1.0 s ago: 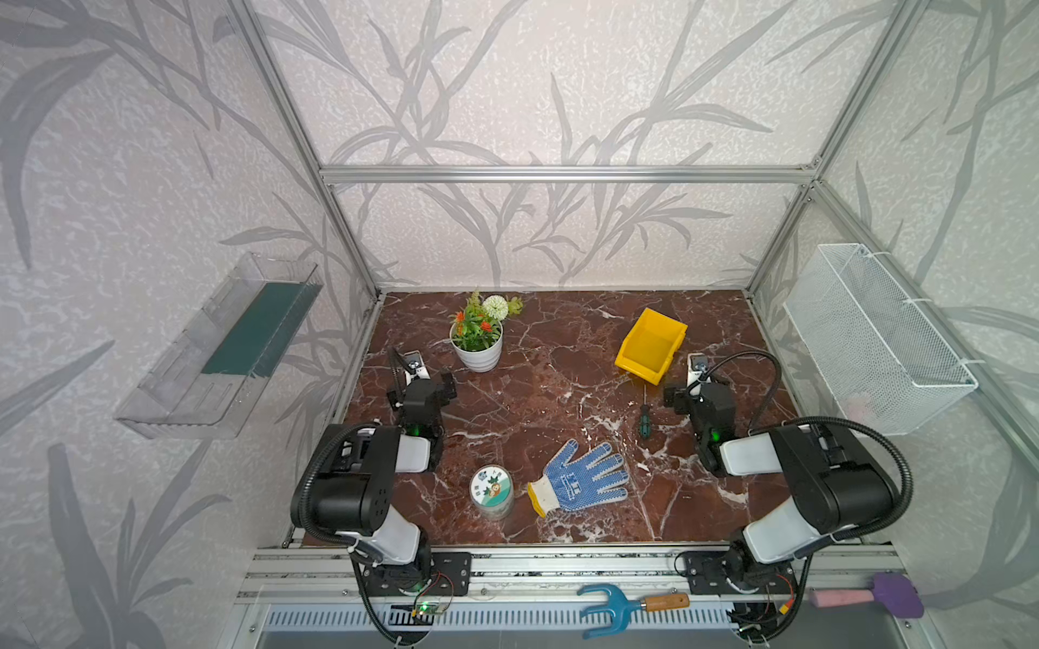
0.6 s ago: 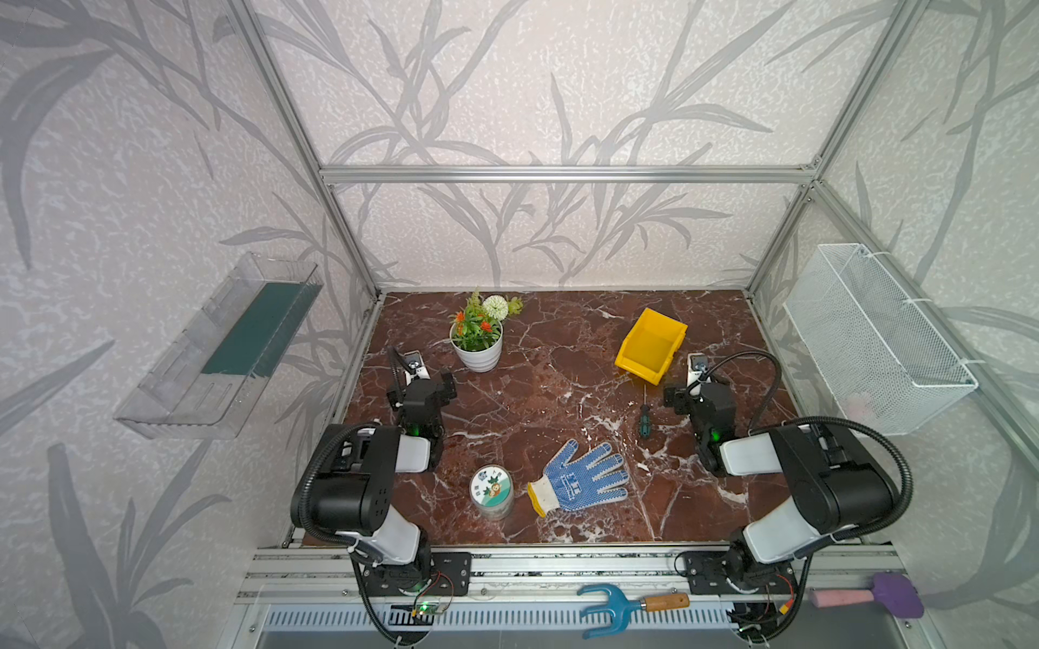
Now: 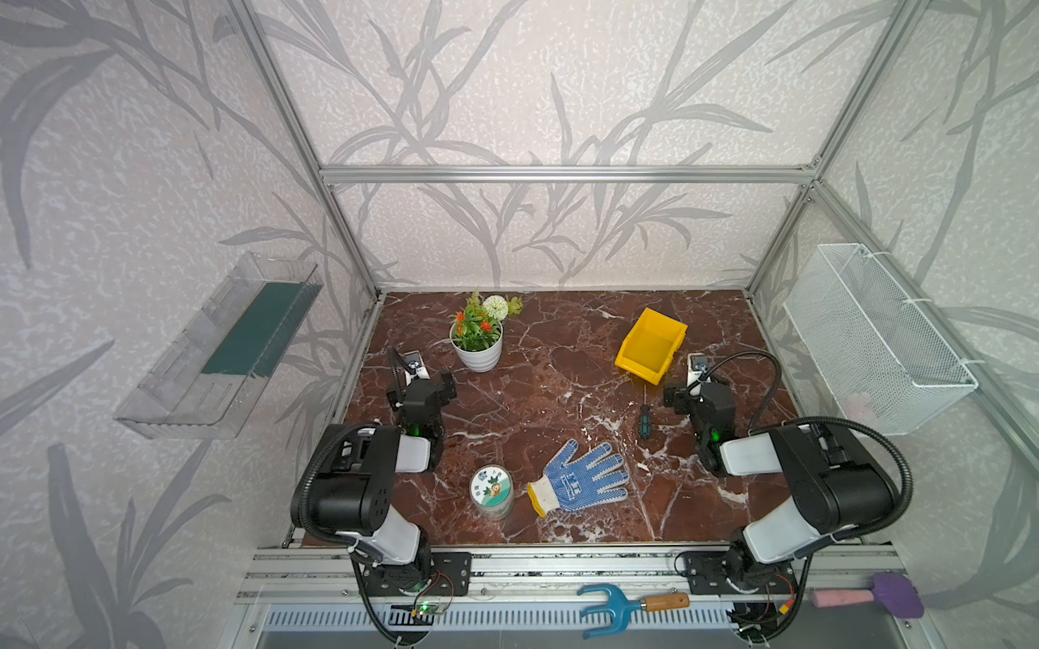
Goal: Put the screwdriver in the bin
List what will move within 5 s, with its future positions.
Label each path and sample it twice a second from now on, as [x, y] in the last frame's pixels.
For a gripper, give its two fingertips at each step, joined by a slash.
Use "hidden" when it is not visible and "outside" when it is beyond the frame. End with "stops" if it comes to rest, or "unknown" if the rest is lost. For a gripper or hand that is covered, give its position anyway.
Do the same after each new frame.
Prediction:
left gripper: [391, 391]/[448, 376] [388, 402]/[445, 385] [419, 370]/[476, 357] [550, 364]/[588, 375] [553, 397]/[578, 410] [563, 401]/[589, 415] [568, 401]/[594, 415] [572, 393]/[597, 407] [580, 381]/[605, 393] stops
right gripper: [667, 389]/[724, 380] [677, 385]/[737, 381] [698, 368]/[756, 380] [661, 389]/[695, 399] [635, 424]/[657, 427] [637, 426]/[653, 428] [641, 425]/[656, 427] [652, 400]/[665, 402] [647, 358]/[659, 361] stops

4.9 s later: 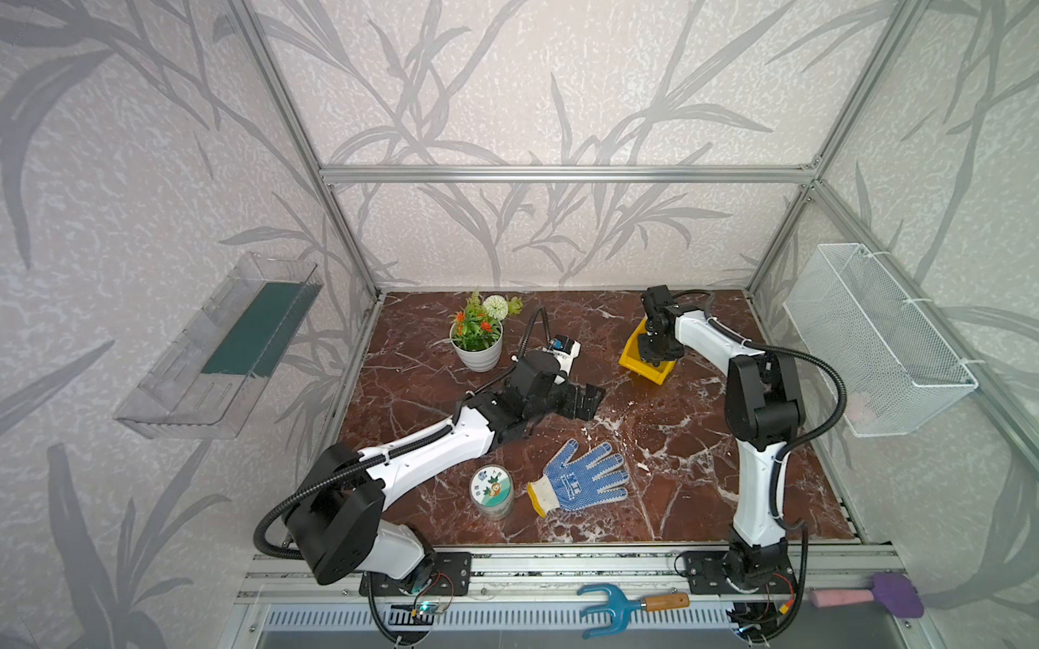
left gripper: [580, 380]/[606, 391] [575, 380]/[601, 393] [541, 373]/[578, 380] [430, 367]/[489, 357] [399, 395]/[457, 382] [383, 409]/[442, 395] [392, 402]/[450, 387] stops
right gripper: [644, 352]/[657, 355] [641, 354]/[664, 357] [643, 339]/[675, 342] [653, 362]/[695, 367] [669, 382]/[723, 382] [678, 394]/[740, 391] [677, 394]/[740, 391] [675, 395]/[737, 391] [671, 395]/[731, 390] [668, 393]/[726, 386] [666, 389]/[724, 381]

